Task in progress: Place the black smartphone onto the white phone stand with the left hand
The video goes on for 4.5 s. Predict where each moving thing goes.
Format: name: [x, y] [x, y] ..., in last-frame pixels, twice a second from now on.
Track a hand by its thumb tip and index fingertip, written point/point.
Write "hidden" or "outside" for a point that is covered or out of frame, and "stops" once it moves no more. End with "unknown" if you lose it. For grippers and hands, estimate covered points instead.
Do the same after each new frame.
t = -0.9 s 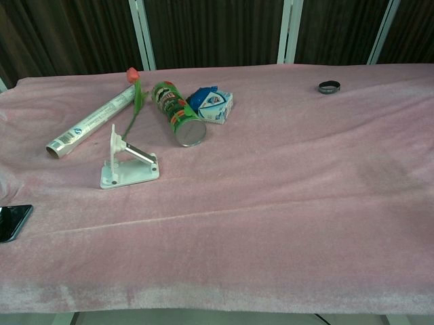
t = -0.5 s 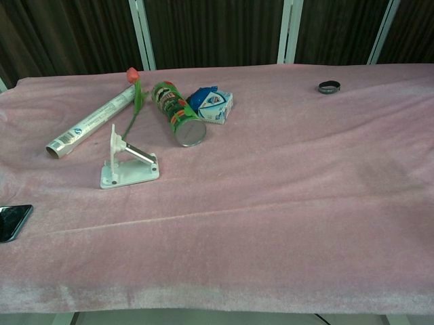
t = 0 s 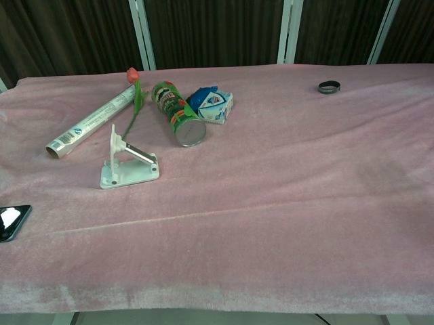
black smartphone with blue back: [1, 224] [0, 188] [6, 131] [26, 82] [50, 100] [86, 118] [105, 128] [108, 134] stops
black five-fingered robot hand: outside outside [0, 118]/[8, 95] [26, 102]/[27, 74] [55, 122]/[51, 95] [90, 141]/[85, 110] [106, 149]/[105, 117] [108, 156]/[109, 123] [108, 160]/[100, 117] [44, 173]/[39, 112]

